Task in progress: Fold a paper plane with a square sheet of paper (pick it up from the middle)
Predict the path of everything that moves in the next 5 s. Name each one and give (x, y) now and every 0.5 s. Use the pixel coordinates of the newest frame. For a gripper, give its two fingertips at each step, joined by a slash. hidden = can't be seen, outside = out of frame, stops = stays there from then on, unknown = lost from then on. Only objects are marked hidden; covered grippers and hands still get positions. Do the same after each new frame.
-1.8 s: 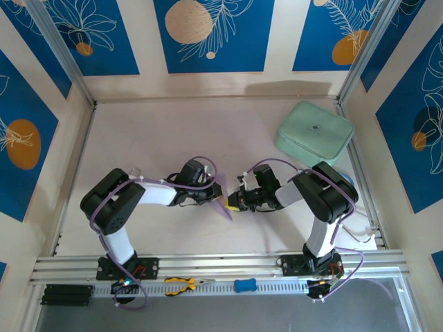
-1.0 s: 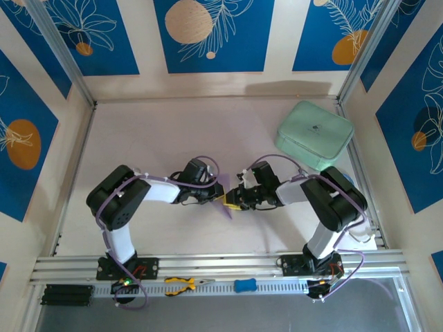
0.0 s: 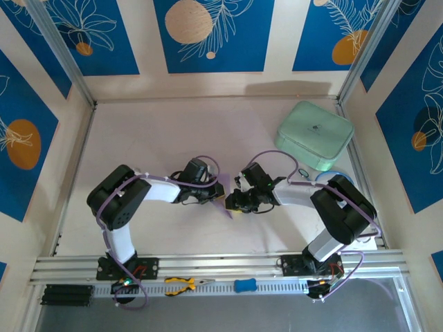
robot's right gripper: (227, 208)/(232, 209) (228, 209)/(232, 210) (228, 210)/(231, 211) (227, 209)/(232, 210) (223, 202)/(223, 202) (219, 207)/(220, 208) (222, 211)/(222, 211) (228, 218)/(228, 218) (235, 222)/(236, 222) (224, 204)/(224, 204) (223, 205)/(223, 205)

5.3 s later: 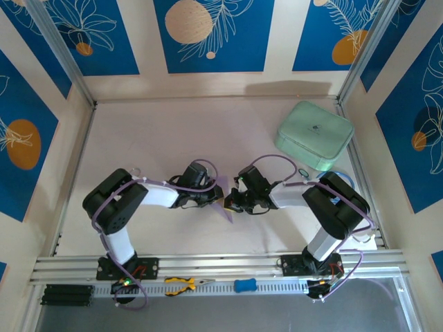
robot's left gripper: (223, 196)/(223, 196) (222, 198)/(222, 198) (223, 200)/(223, 199) (218, 189)/(218, 188) (210, 177)/(210, 177) (202, 172)/(203, 171) (221, 194)/(222, 193) stops
robot's right gripper: (225, 207)/(226, 207) (227, 206)/(227, 207) (227, 207)/(227, 207) (227, 207)/(227, 207) (229, 207)/(229, 207) (230, 209)/(230, 209) (230, 209)/(230, 209) (224, 205)/(225, 205) (226, 209)/(226, 209) (231, 214)/(231, 214) (239, 222)/(239, 222)

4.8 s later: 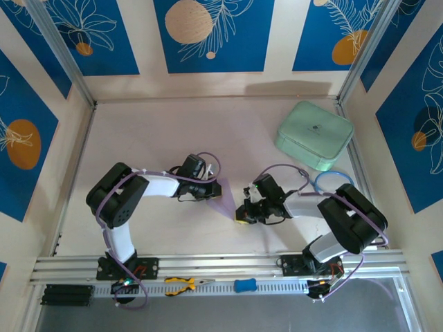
robot's right gripper: (236, 219)/(236, 219) (245, 226)/(245, 226) (230, 210)/(231, 210) (233, 217)/(233, 217) (231, 211)/(232, 211) (239, 220)/(244, 222) (240, 221)/(245, 225) (240, 221)/(245, 225) (239, 220)/(244, 224) (236, 213)/(241, 216) (235, 208)/(239, 212)

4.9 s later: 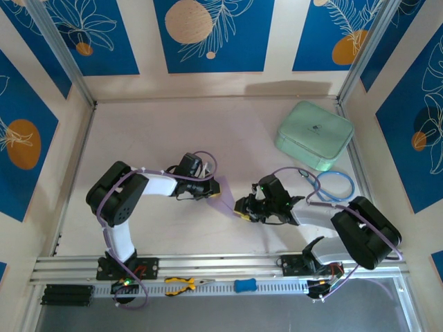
purple folded paper: (220, 196) (222, 194) (227, 192) (242, 177) (244, 173) (248, 172) (248, 173) (242, 183) (236, 192) (233, 198) (235, 202)
robot's left gripper: (220, 192)/(220, 192) (219, 192)/(220, 191) (208, 176)/(216, 174) (193, 172)/(202, 170) (183, 171)/(194, 168) (178, 171)/(189, 168) (170, 171)/(183, 167) (162, 173)/(178, 168) (154, 176)/(171, 170) (155, 177)/(172, 170) (173, 179)/(186, 174)
robot's right gripper: (235, 209)/(240, 213) (235, 208)/(236, 209) (240, 204)/(241, 204) (253, 193)/(254, 194) (255, 192)/(256, 192) (260, 187)/(260, 187) (260, 189)/(261, 189) (258, 192)/(259, 192) (243, 208)/(246, 206) (230, 214)/(238, 209) (241, 198)/(244, 199)

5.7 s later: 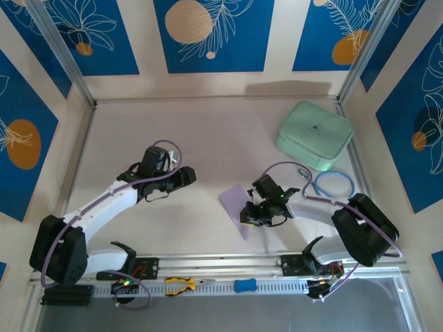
purple folded paper: (237, 207) (243, 212) (238, 206) (235, 203) (235, 203) (235, 203) (235, 203) (233, 203) (230, 203) stops
robot's left gripper: (183, 182)/(194, 177) (188, 183)/(198, 178) (207, 195)/(215, 191) (214, 192)/(216, 190) (224, 193)/(231, 191) (220, 192)/(230, 189) (227, 192)/(234, 189) (228, 182)/(233, 180) (213, 176)/(221, 173) (222, 187)/(225, 186) (223, 197)/(224, 196)
robot's right gripper: (242, 221)/(245, 222) (248, 227)/(251, 228) (239, 216)/(242, 217) (238, 200)/(240, 202) (249, 203)/(251, 205) (239, 208)/(241, 210) (238, 213)/(240, 214) (236, 213)/(237, 214) (231, 213)/(233, 214) (234, 196)/(237, 199) (242, 200)/(247, 204)

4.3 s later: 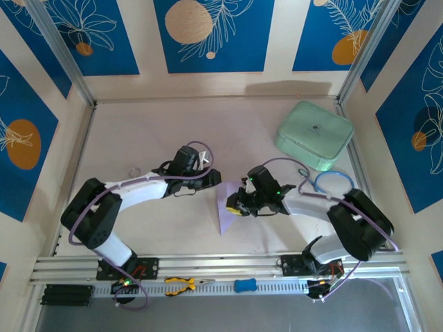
purple folded paper: (229, 203) (229, 204) (228, 206) (227, 206) (226, 206) (226, 207) (225, 206) (223, 204) stops
robot's left gripper: (217, 181)/(221, 179) (224, 193)/(226, 192) (221, 199)/(223, 199) (222, 199)/(223, 199) (222, 199)/(223, 199) (222, 199)/(223, 199) (222, 198)/(225, 196) (214, 186)/(221, 185) (201, 188)/(208, 188) (198, 192)/(205, 192) (202, 193)/(207, 193)
robot's right gripper: (227, 206)/(230, 209) (243, 199)/(246, 203) (242, 203)/(247, 208) (236, 201)/(241, 205) (232, 194)/(237, 197) (231, 191)/(235, 194) (232, 195)/(233, 195) stops

